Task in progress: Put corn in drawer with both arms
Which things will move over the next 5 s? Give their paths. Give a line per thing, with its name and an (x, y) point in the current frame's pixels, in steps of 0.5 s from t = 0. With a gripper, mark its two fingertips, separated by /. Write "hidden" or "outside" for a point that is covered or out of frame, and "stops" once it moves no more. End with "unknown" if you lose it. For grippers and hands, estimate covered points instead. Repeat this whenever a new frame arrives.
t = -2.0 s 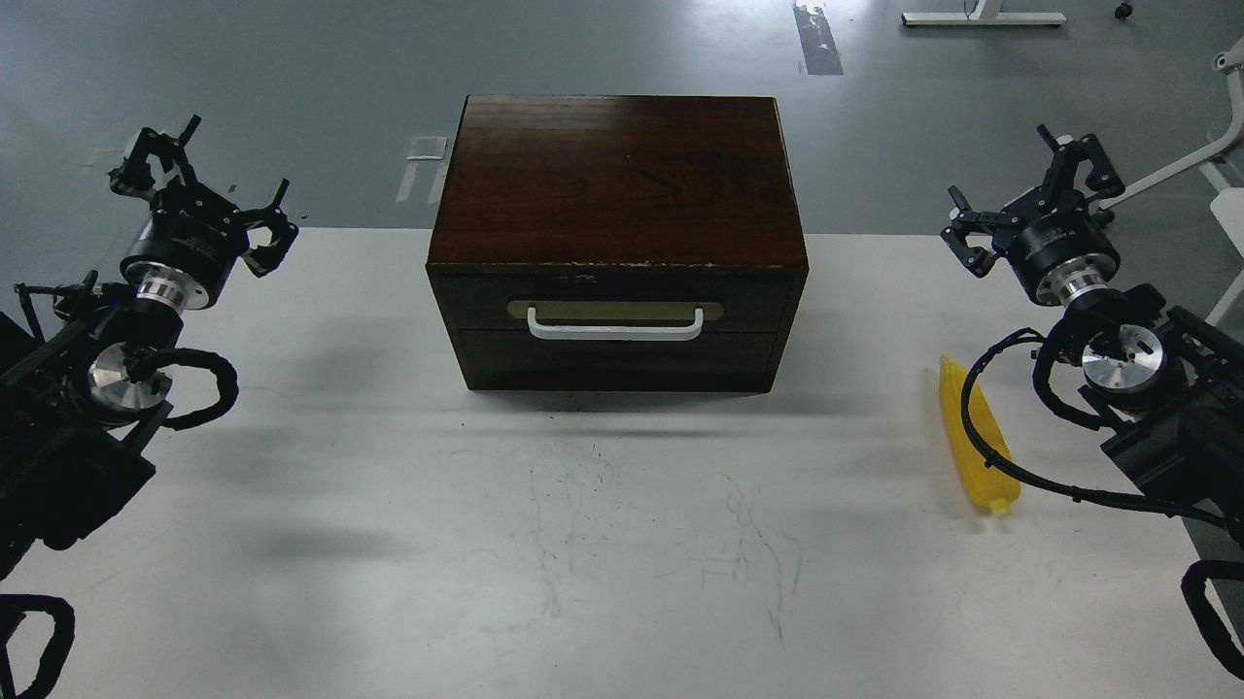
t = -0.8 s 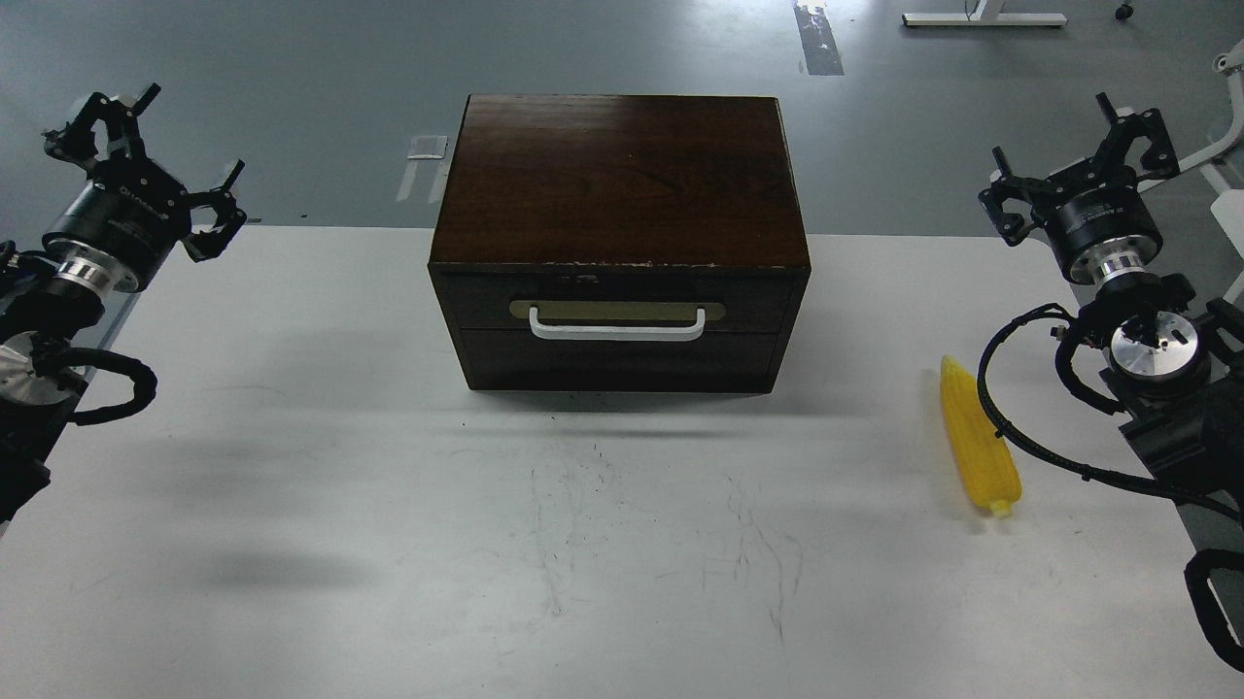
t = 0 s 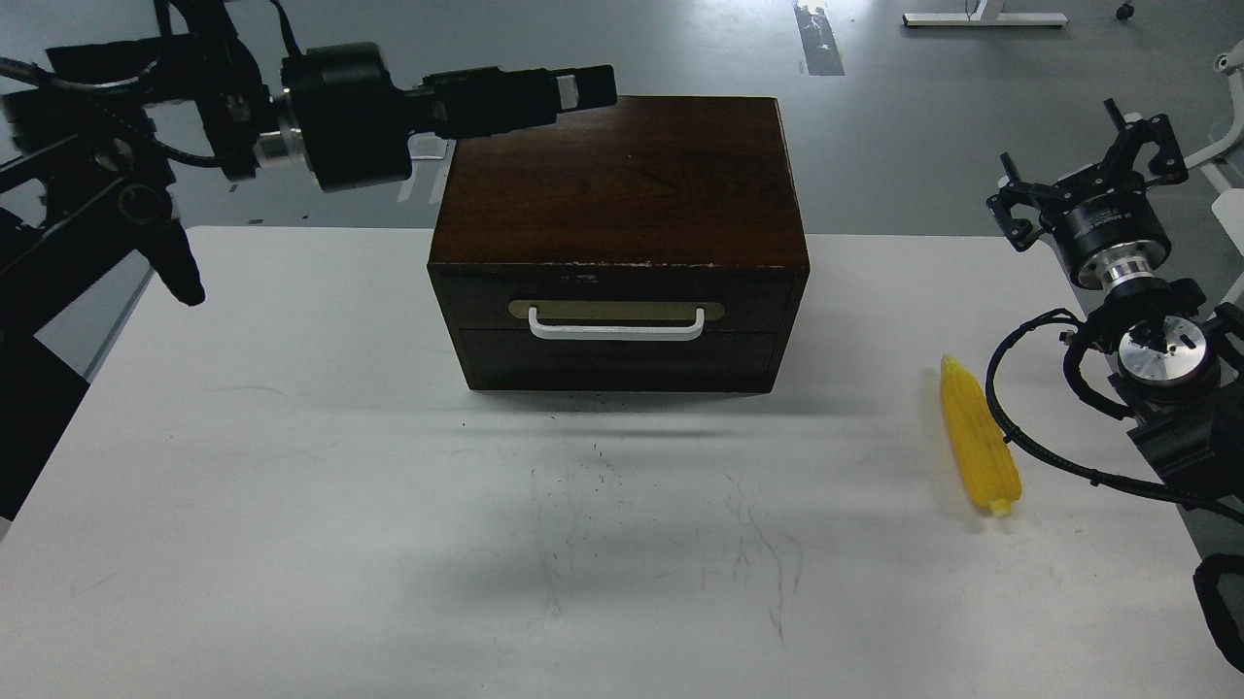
dark wooden drawer with white handle: (616, 303) (616, 303) (616, 303) (616, 303) (616, 306) (619, 314) (620, 324) (617, 333) (615, 341) stops
robot's left gripper: (622, 82)/(590, 80) (676, 350)/(660, 275) (670, 382)/(657, 312) (637, 385)/(623, 319) (626, 400)/(614, 336) (630, 405)/(623, 361) (645, 424)/(641, 378) (641, 433)/(637, 386) (633, 457)/(631, 408) stops
robot's right gripper: (1112, 107)/(1014, 155) (1125, 114)/(1027, 161) (1130, 113)/(1032, 160) (1143, 114)/(1043, 161) (1144, 113)/(1044, 161) (1148, 114)/(1048, 162) (1152, 113)/(1051, 160) (1158, 118)/(1056, 165) (1163, 116)/(1061, 163) stops

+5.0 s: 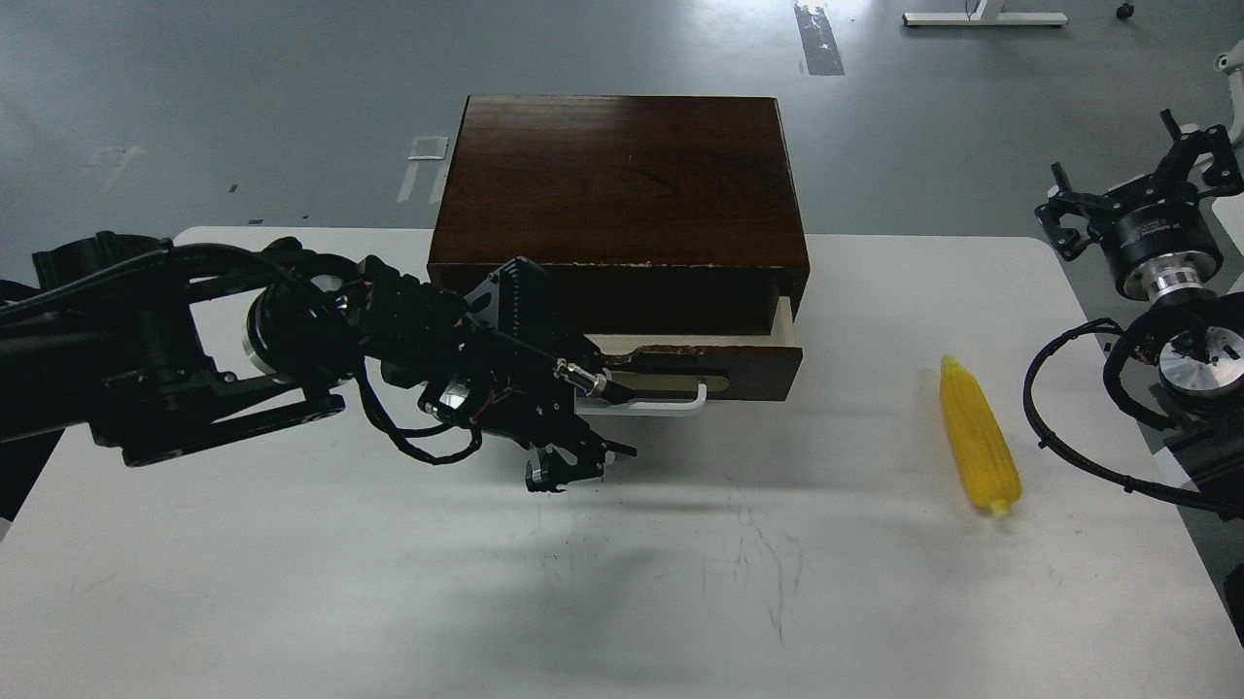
yellow corn cob: (980, 437) (980, 437) (980, 437) (980, 437) (980, 437) (980, 437) (980, 437) (980, 435) (991, 388) (886, 277) (764, 283)
robot's left gripper: (632, 462)/(630, 409) (632, 484)/(631, 423) (629, 483)/(626, 389) (617, 419)/(598, 328) outside/(455, 35) outside outside/(254, 12) outside/(235, 27) outside/(225, 23) outside/(197, 21) outside/(173, 32)
robot's right gripper: (1168, 117)/(1066, 164) (1168, 119)/(1066, 166) (1167, 119)/(1065, 166) (1170, 120)/(1069, 168) (1155, 128)/(1077, 199) (1018, 173)/(1022, 248) (973, 323)/(1039, 340) (936, 398)/(990, 399) (977, 376)/(977, 376) (831, 84)/(831, 84) (607, 147)/(607, 147)

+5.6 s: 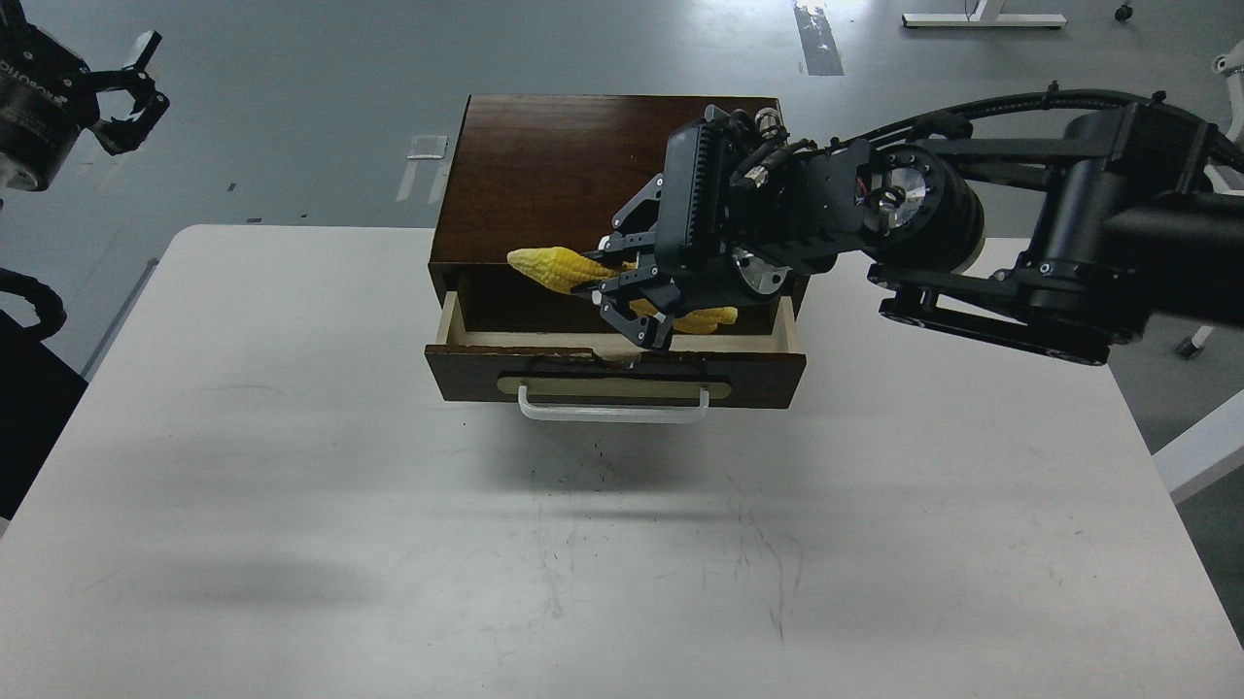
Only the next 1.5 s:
yellow corn cob: (622, 289) (608, 303) (595, 296) (587, 291)
robot's right gripper: (589, 303)/(595, 262) (595, 347)/(604, 271) (613, 236)/(653, 147) outside

